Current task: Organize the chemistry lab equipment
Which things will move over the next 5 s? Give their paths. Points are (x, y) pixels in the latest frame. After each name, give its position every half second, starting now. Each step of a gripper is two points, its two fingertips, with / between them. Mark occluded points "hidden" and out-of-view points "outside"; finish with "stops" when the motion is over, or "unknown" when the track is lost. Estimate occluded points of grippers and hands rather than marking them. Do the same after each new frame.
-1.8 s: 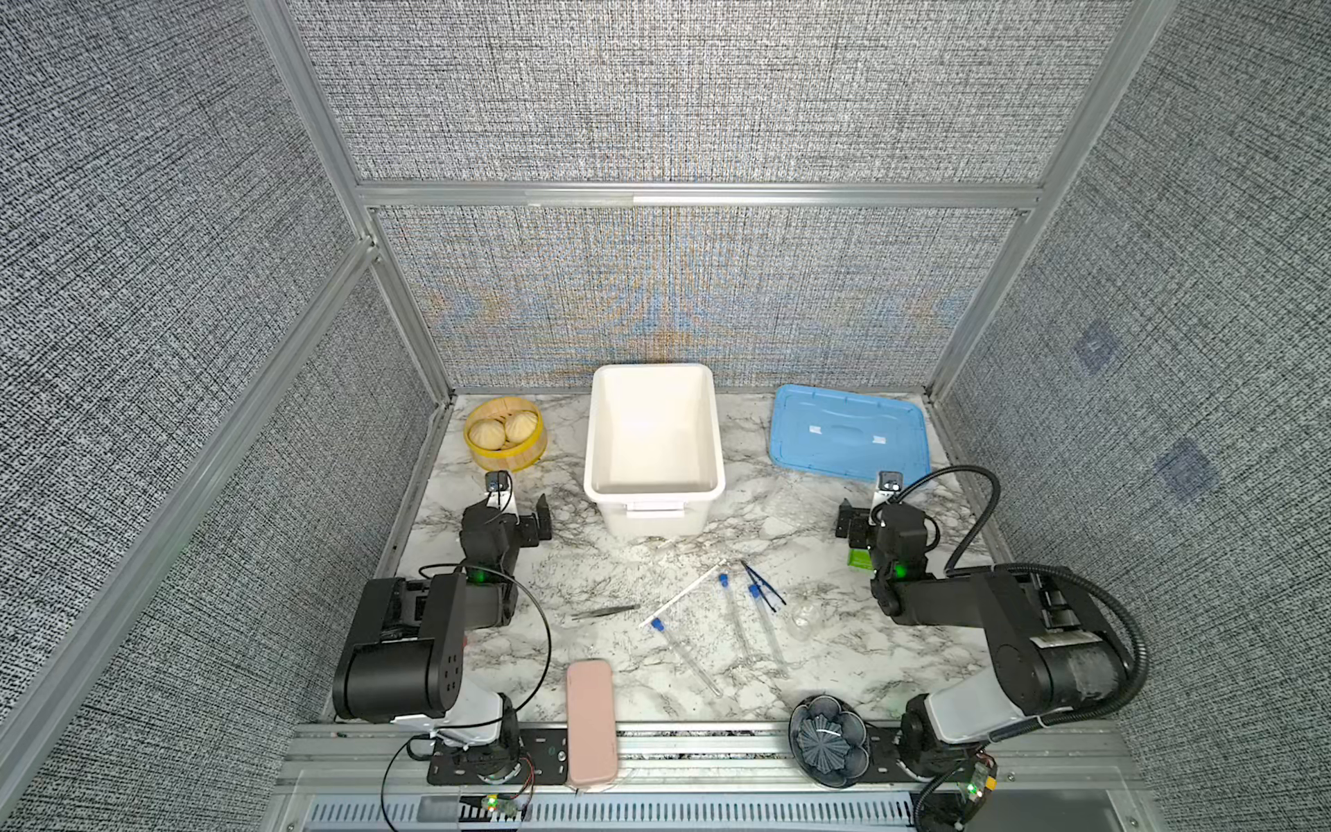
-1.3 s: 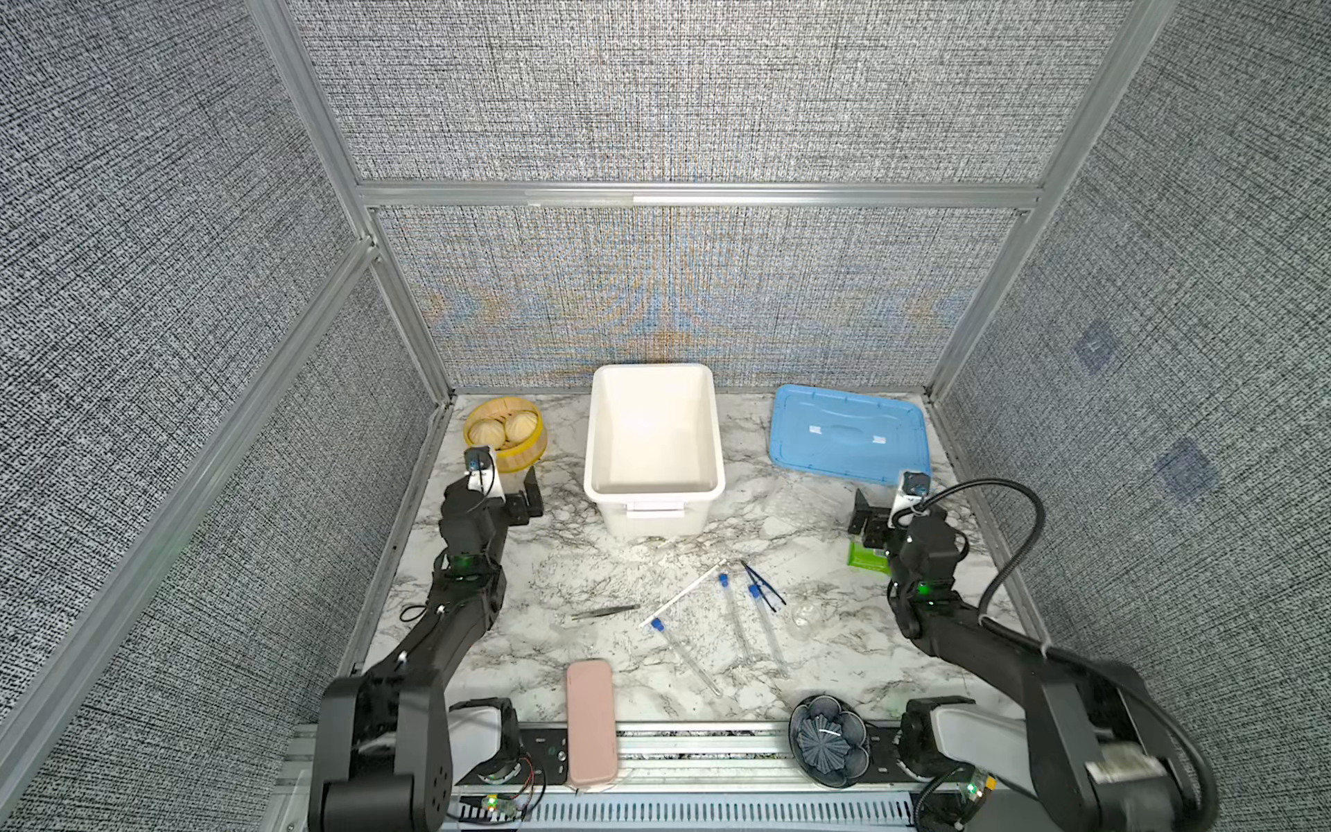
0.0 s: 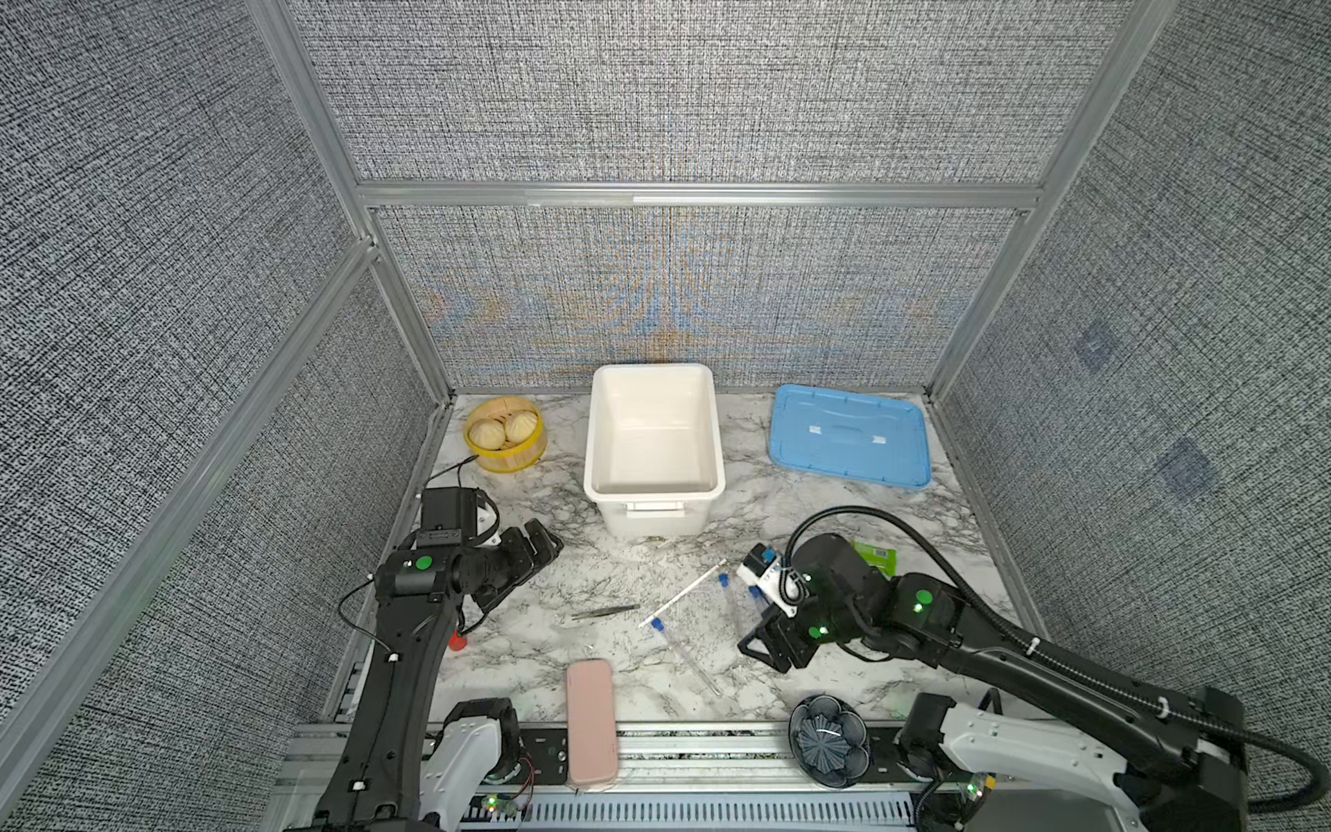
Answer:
robot's left gripper: (518, 580)/(561, 545) (535, 592)/(575, 556) (548, 578)/(584, 545) (552, 581)/(587, 547) (550, 583)/(586, 549) (548, 583)/(585, 549) (547, 584)/(584, 551) (547, 586)/(584, 552) (543, 583)/(582, 552) stops
robot's right gripper: (740, 650)/(761, 622) (682, 653)/(703, 624) (734, 604)/(762, 587) (804, 507)/(854, 521) (811, 485)/(852, 510) (793, 475)/(833, 493) (762, 484)/(802, 487) (732, 503)/(766, 507) (756, 520)/(792, 518) (730, 605)/(754, 597) (712, 592)/(732, 586)

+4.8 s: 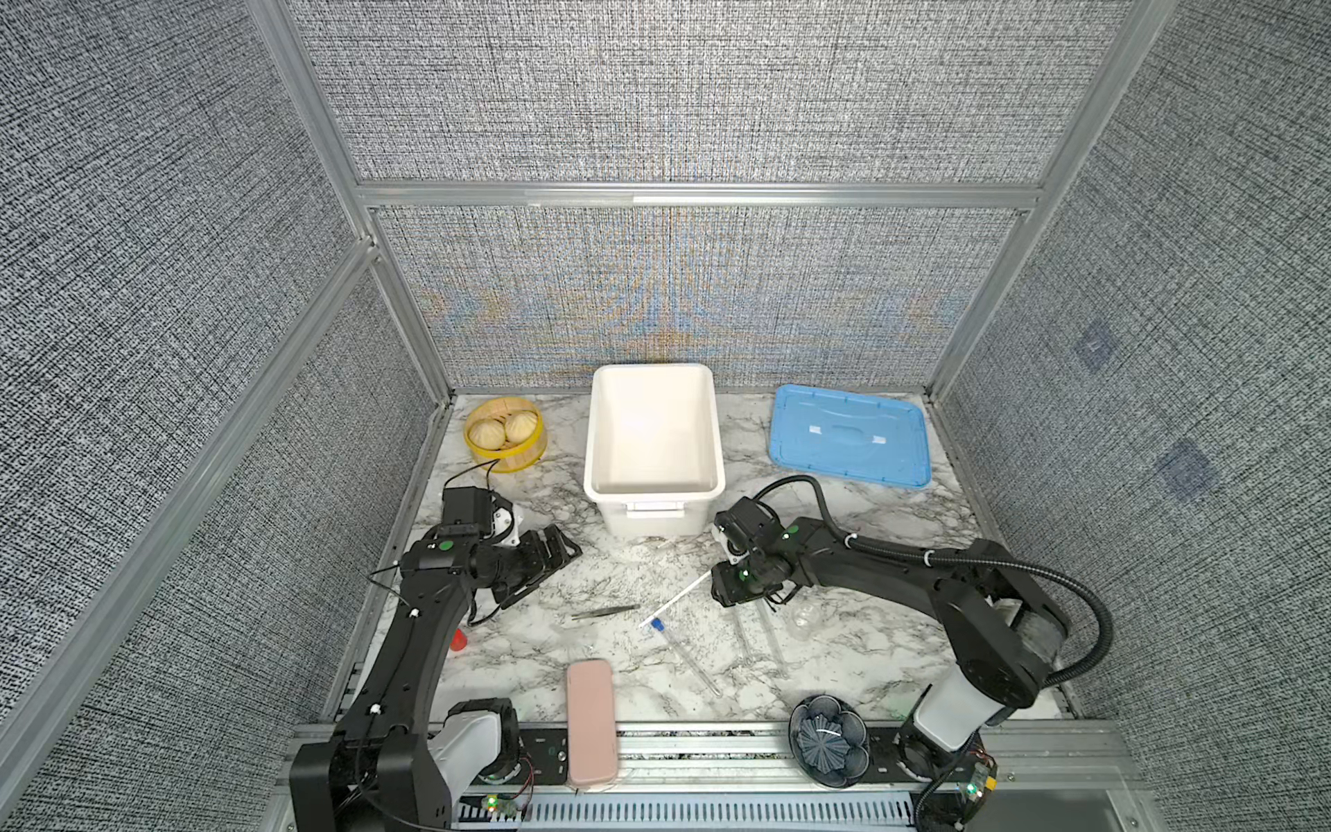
clear test tube with blue cap: (734, 614) (734, 614) (739, 611) (760, 583) (772, 533) (772, 479) (773, 477) (774, 487) (772, 490) (770, 496) (769, 502)
robot's right gripper: (713, 595)/(736, 588) (712, 584)/(724, 581) (722, 587)/(727, 585) (749, 552)/(754, 550) (782, 472)/(787, 472) (771, 435)/(776, 434) (770, 446)/(774, 445) (775, 453)/(780, 453) (774, 456)/(779, 455) (769, 461)/(774, 460) (769, 471)/(775, 469)

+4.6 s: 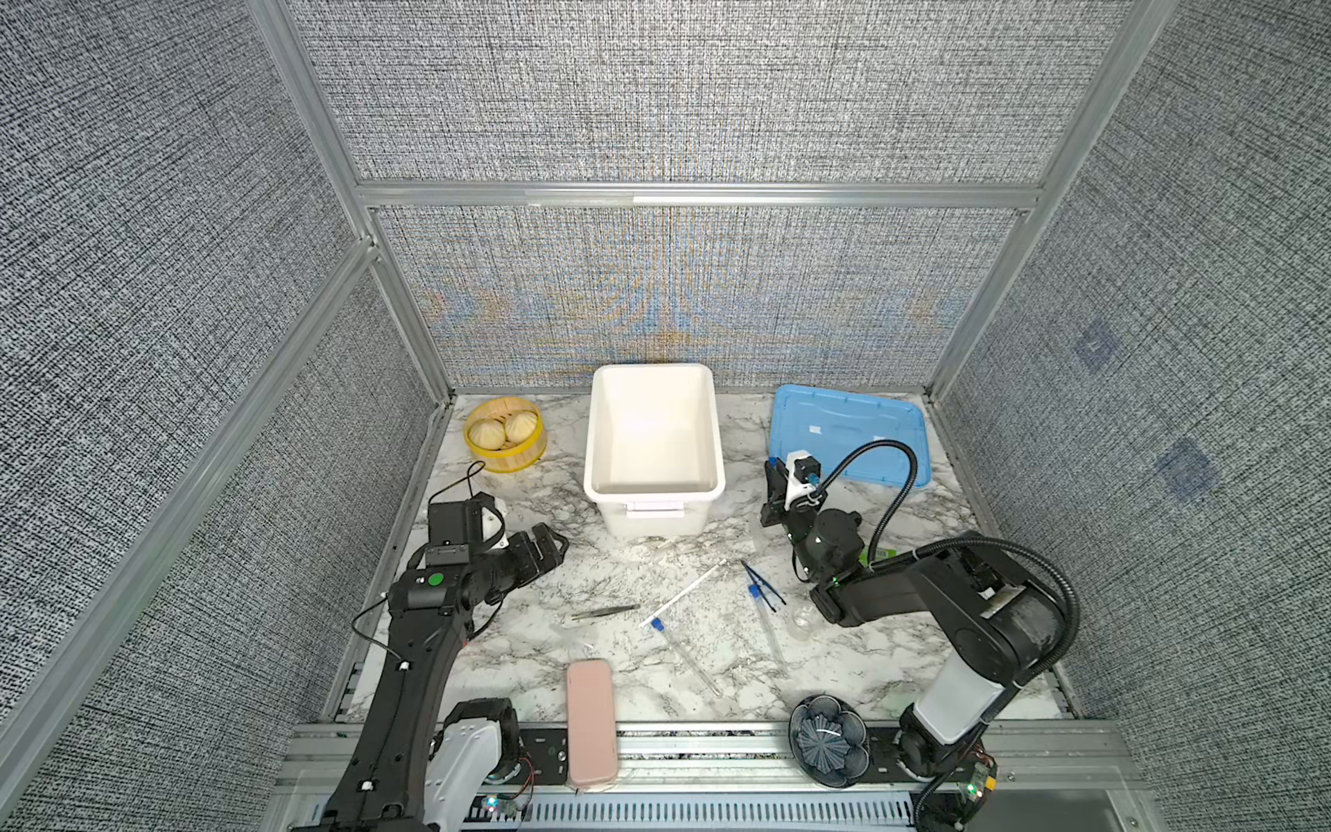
robot's right gripper: (770, 463)/(775, 462) (769, 472)/(776, 470) (769, 477)/(780, 474) (783, 458)/(805, 453) (769, 473)/(789, 462) (796, 511)/(811, 509) (780, 494)/(791, 494) (781, 491)/(791, 491) (784, 488)/(795, 488) (770, 530)/(784, 526) (758, 599)/(775, 592)

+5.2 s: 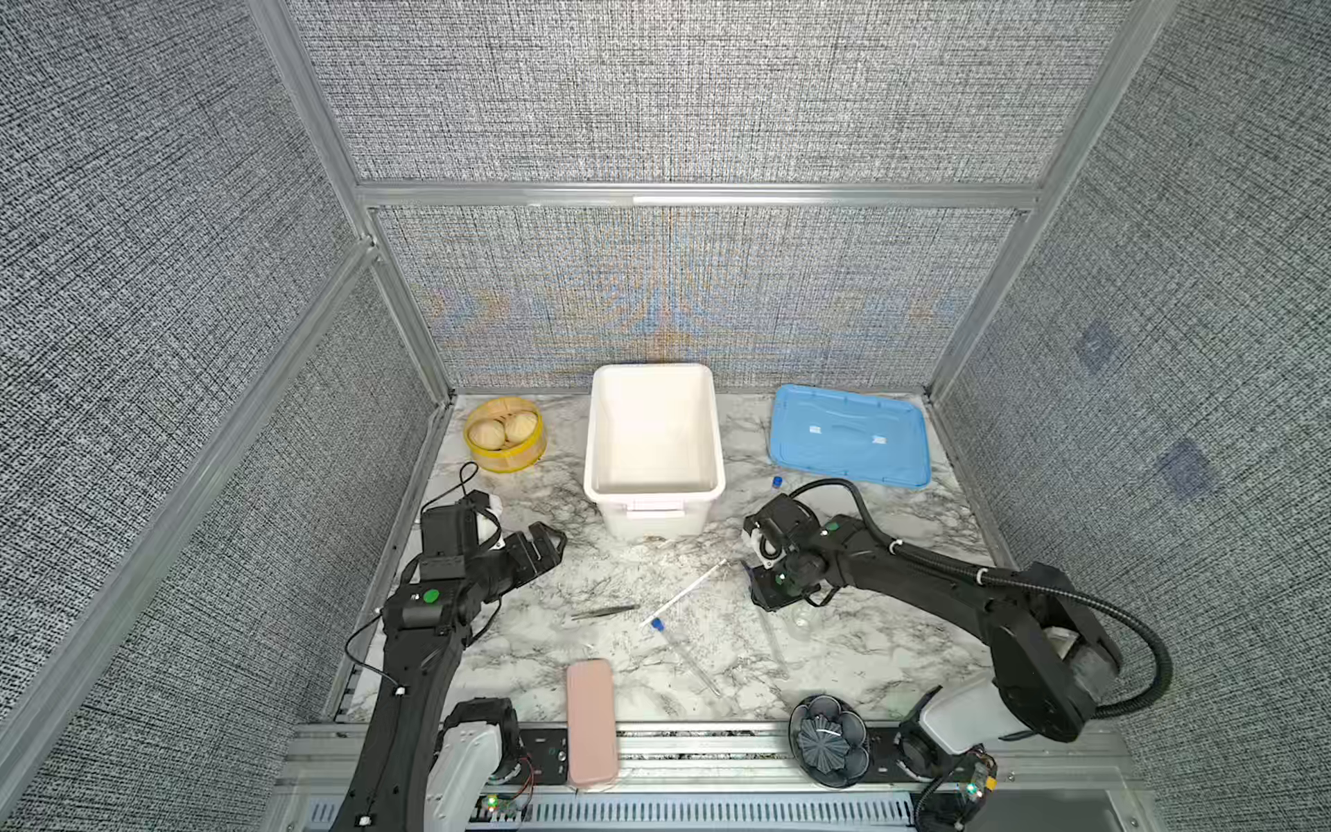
clear test tube with blue cap: (765, 624) (765, 624) (765, 624) (765, 624) (764, 624) (762, 623) (762, 619) (767, 602) (779, 561) (791, 513) (795, 505)
robot's right gripper: (753, 600)/(768, 595) (750, 598)/(760, 594) (741, 596)/(751, 591) (741, 600)/(751, 595) (737, 596)/(746, 592) (739, 593)/(747, 589) (740, 593)/(746, 591) (745, 576)/(751, 574) (771, 519)/(777, 518) (797, 477)/(800, 476) (801, 468)/(805, 468)

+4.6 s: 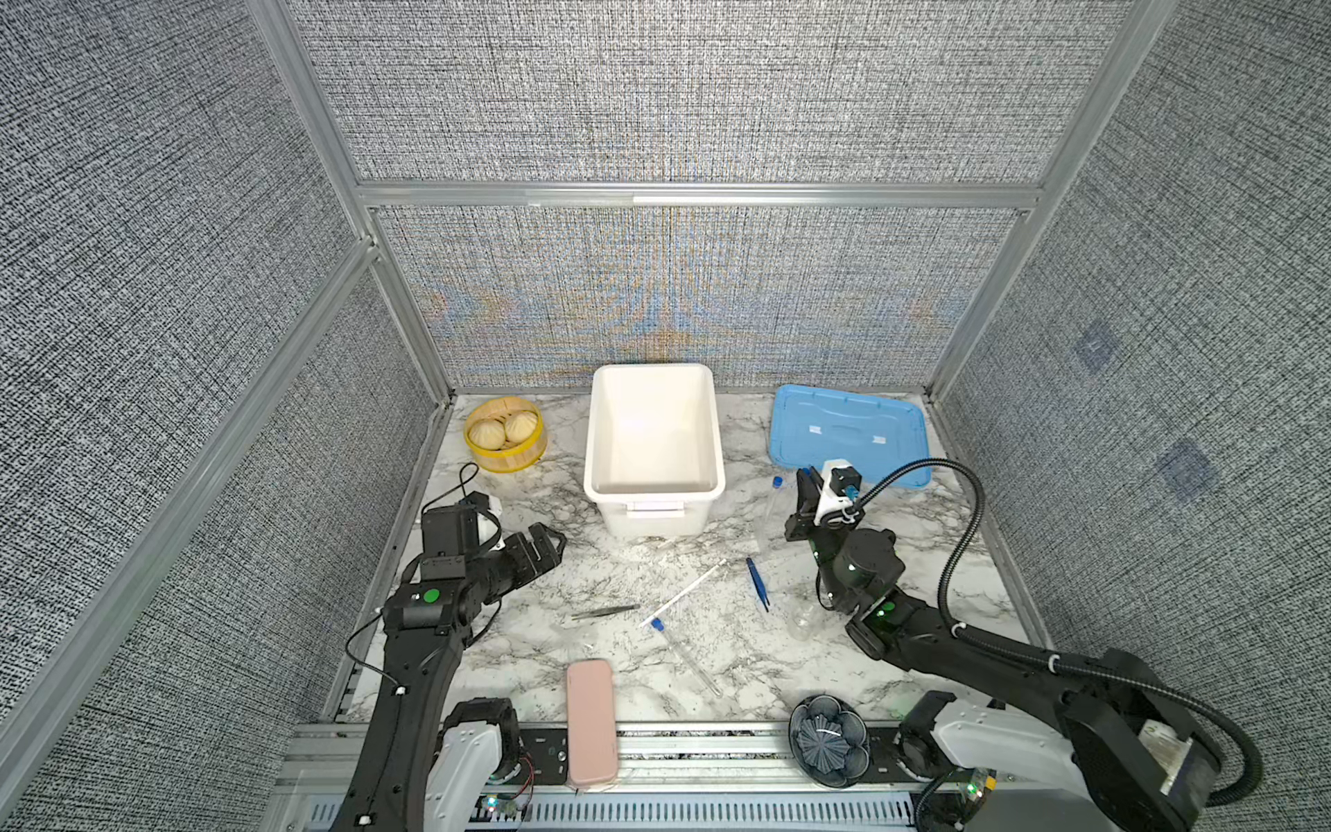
robot's right gripper: (803, 471)/(806, 470) (800, 472)/(804, 472) (795, 474)/(799, 474) (792, 477)/(795, 477) (787, 479)/(791, 479) (776, 484)/(782, 483) (774, 482)/(788, 480) (783, 445)/(808, 440) (741, 504)/(761, 490) (684, 617)/(699, 596) (653, 638)/(668, 621)

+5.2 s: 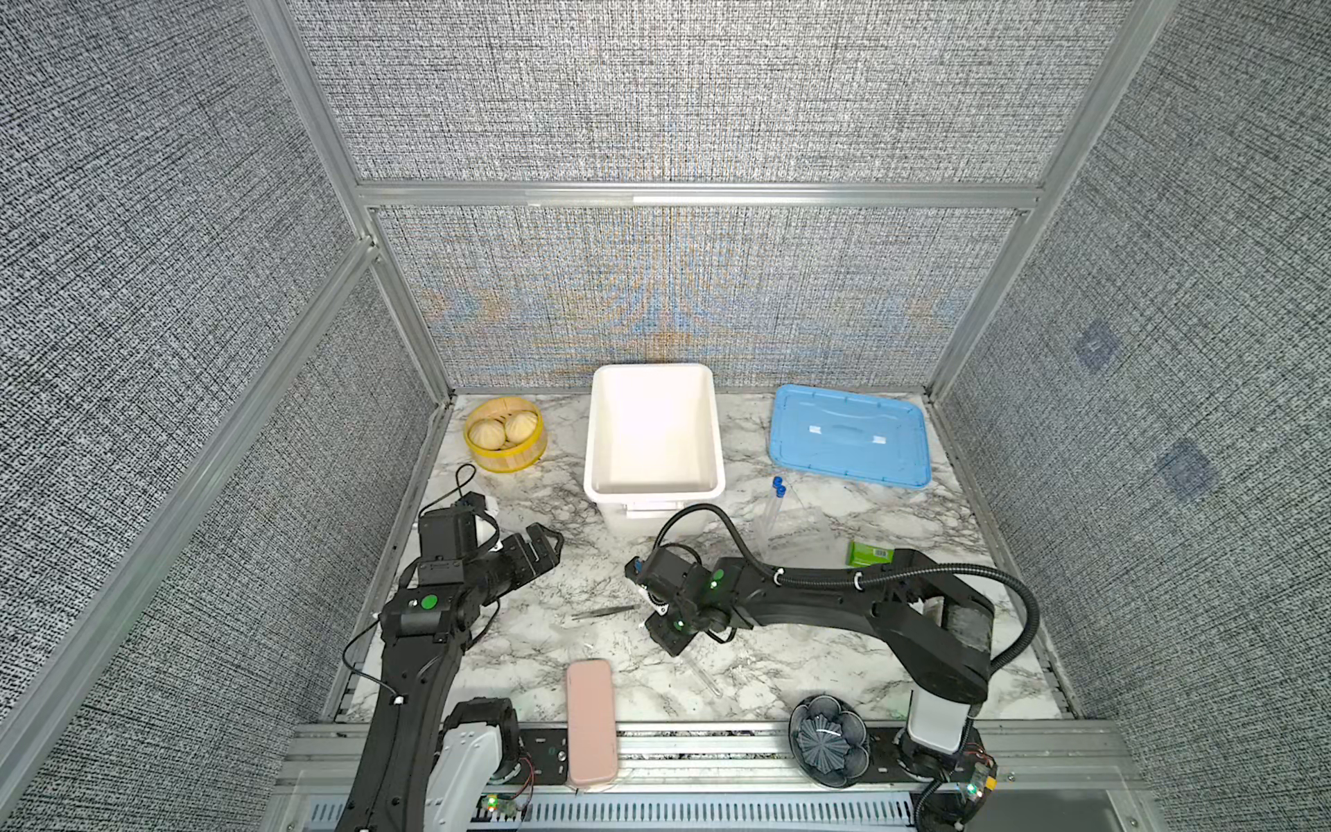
clear test tube with blue cap: (684, 653) (684, 653) (688, 653) (699, 631) (739, 567) (772, 533) (789, 516) stops
robot's right gripper: (653, 638)/(667, 623) (652, 631)/(661, 623) (658, 629)/(664, 624) (673, 601)/(679, 597) (731, 532)/(737, 529) (783, 489)/(788, 488) (790, 485)/(795, 484) (786, 490)/(791, 489) stops

